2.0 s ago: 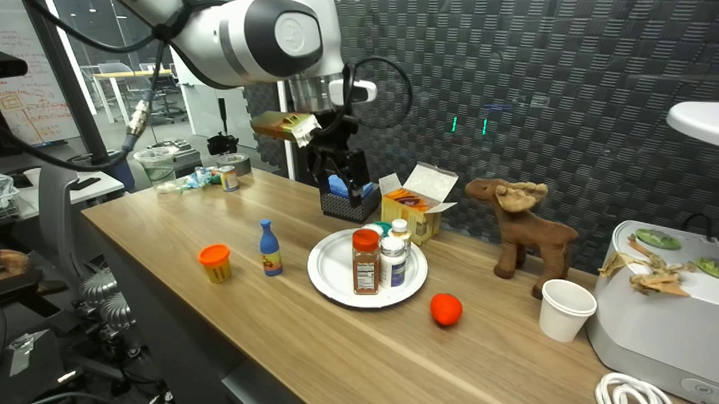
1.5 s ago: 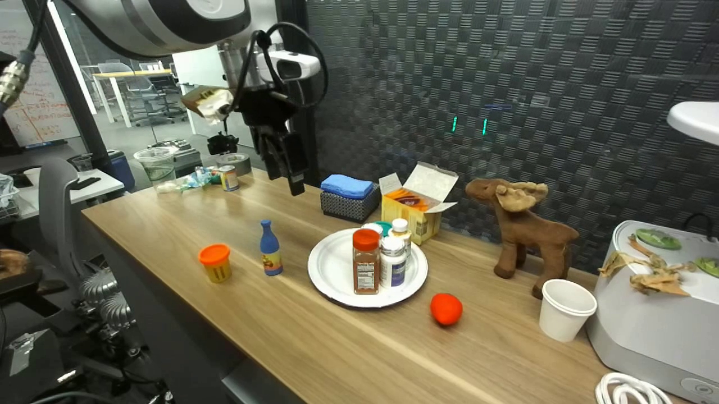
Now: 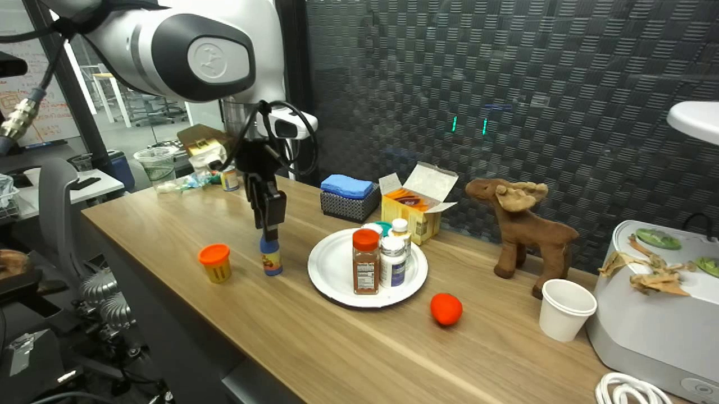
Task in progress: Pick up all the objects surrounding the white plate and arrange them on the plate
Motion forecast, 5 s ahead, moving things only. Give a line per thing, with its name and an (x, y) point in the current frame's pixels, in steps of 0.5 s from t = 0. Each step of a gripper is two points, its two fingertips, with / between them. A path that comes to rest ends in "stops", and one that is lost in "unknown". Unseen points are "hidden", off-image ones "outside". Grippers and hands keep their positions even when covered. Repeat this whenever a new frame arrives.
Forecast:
blue toy bottle: (270, 249) (271, 242) (292, 222) (320, 216) (334, 222) (338, 224) (345, 224) (350, 227) stops
gripper: (272, 240)/(262, 227) (269, 232)/(265, 227) (288, 202)/(283, 198) (320, 201)/(315, 198) (335, 209)/(329, 206) (338, 212)/(333, 208) (345, 212)/(340, 208) (352, 218)/(346, 215) (354, 221)/(344, 214) (367, 214)/(340, 200) (348, 193)/(322, 181)

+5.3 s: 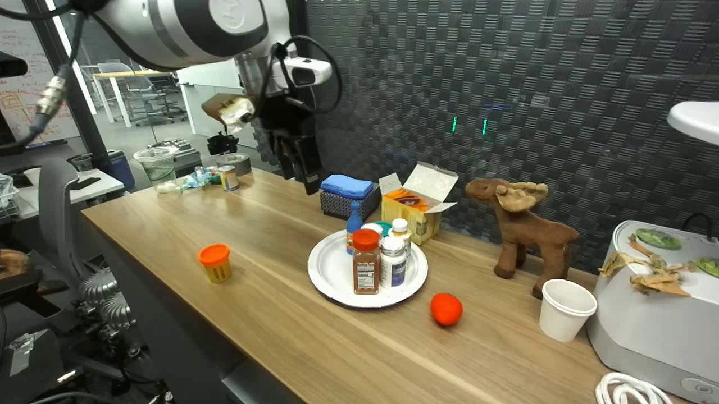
yellow tub with orange lid: (216, 263) (216, 263) (216, 263) (216, 263) (216, 263) (227, 255) (243, 244) (295, 228) (322, 231) (328, 242) (330, 250)
gripper: (313, 192)/(291, 179) (274, 227)/(256, 208) (255, 251)/(234, 229) (236, 267)/(214, 243) (225, 270)/(203, 251) (226, 268)/(212, 259) (246, 248)/(233, 239) (307, 230)/(293, 220) (327, 238)/(314, 227) (333, 246)/(320, 235) (334, 257)/(322, 245)

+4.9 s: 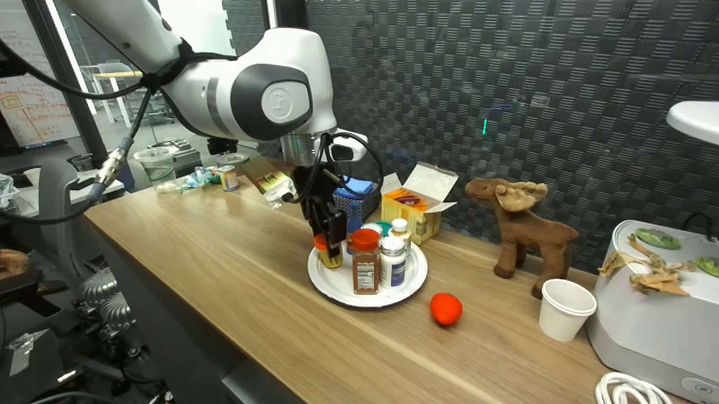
red toy tomato: (446, 309) (446, 309) (446, 309) (446, 309) (446, 309) (446, 309) (446, 309) (446, 308) (444, 306) (445, 293) (405, 252)
gripper: (333, 255)/(321, 244) (338, 255)/(323, 242) (340, 249)/(317, 229) (324, 218)/(302, 199) (367, 199)/(345, 170) (414, 248)/(397, 203) (448, 312)/(430, 263) (453, 324)/(433, 278) (446, 327)/(434, 297) (447, 314)/(437, 289) (410, 264)/(399, 244)

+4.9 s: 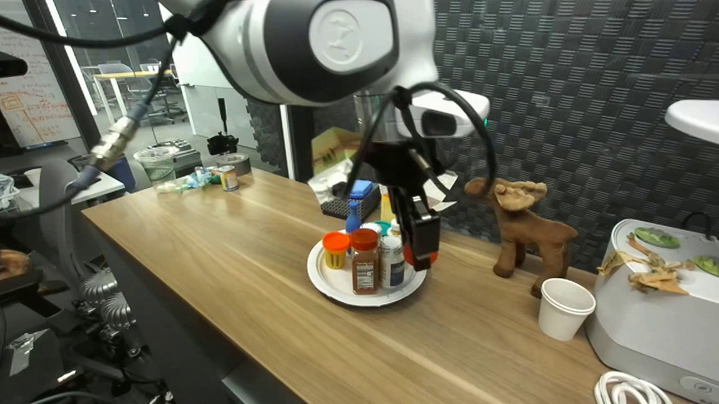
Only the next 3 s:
red toy tomato: (420, 254) (314, 242) (286, 255) (305, 262) (321, 264) (335, 270) (337, 272)
gripper: (424, 270)/(412, 249) (314, 254)/(306, 237) (288, 267)/(278, 251) (308, 276)/(296, 261) (324, 273)/(312, 259) (330, 279)/(316, 264) (331, 278)/(306, 255)

